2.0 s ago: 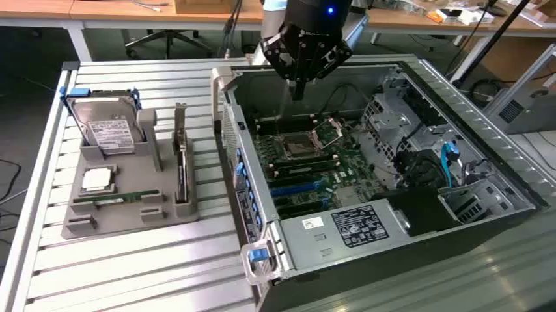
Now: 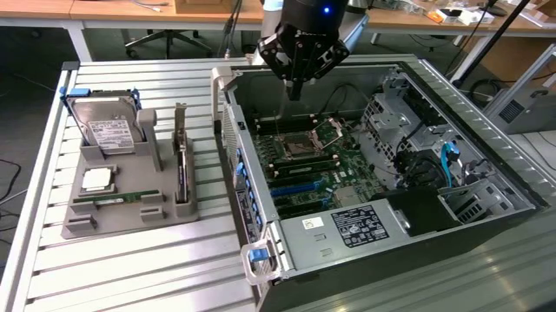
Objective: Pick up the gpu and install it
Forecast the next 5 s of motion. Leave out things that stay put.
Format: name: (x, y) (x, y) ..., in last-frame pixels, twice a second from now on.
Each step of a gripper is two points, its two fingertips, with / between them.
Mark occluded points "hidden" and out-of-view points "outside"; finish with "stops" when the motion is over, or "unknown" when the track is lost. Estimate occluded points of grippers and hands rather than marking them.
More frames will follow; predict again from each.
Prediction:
gripper: (300, 94)/(300, 94) (298, 94)/(297, 94) (295, 94)/(295, 94) (293, 95)/(292, 95) (291, 95)/(291, 95) (290, 95)/(290, 95) (289, 95)/(289, 95) (288, 95)/(288, 95) stops

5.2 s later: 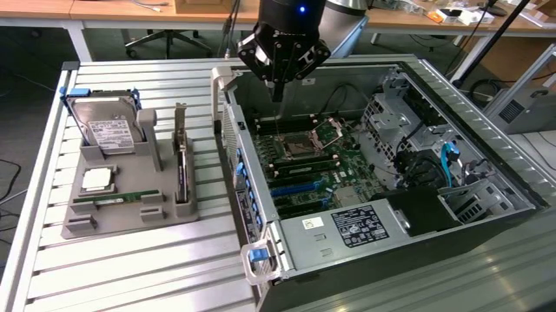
gripper: (284, 95)/(283, 95) (282, 95)/(282, 95) (281, 96)/(281, 96) (280, 96)/(280, 96) (279, 96)/(279, 96) (278, 96)/(278, 96) (277, 96)/(277, 96) stops

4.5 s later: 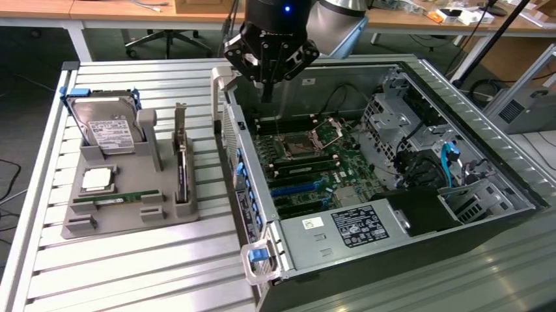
gripper: (274, 96)/(273, 96) (273, 96)/(272, 96) (271, 96)/(271, 96) (270, 97)/(270, 97) (269, 97)/(269, 97) (268, 97)/(268, 97) (267, 97)/(267, 97) (266, 97)/(265, 97) stops

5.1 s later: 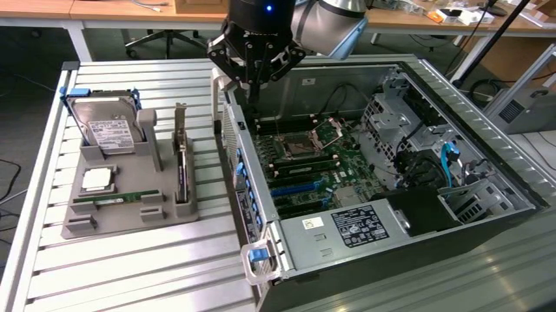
gripper: (262, 97)/(262, 97) (261, 97)/(261, 97) (260, 97)/(260, 97) (259, 97)/(259, 97) (258, 98)/(258, 98) (256, 98)/(256, 98) (255, 98)/(255, 98) (254, 98)/(253, 98) stops

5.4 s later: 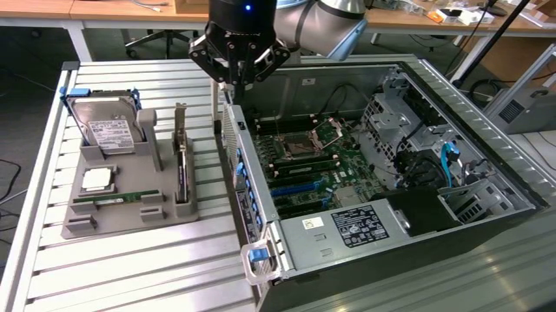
gripper: (249, 98)/(248, 98) (247, 99)/(247, 99) (246, 99)/(245, 99) (244, 99)/(244, 99) (243, 99)/(243, 99) (242, 99)/(242, 99) (241, 99)/(241, 99) (240, 99)/(239, 99) stops

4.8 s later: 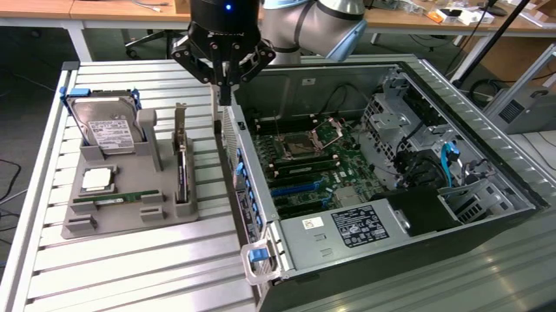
gripper: (236, 99)/(236, 99) (235, 100)/(235, 100) (234, 100)/(234, 100) (233, 100)/(233, 100) (232, 100)/(231, 100) (230, 100)/(230, 100) (228, 100)/(228, 100) (227, 100)/(226, 100) stops

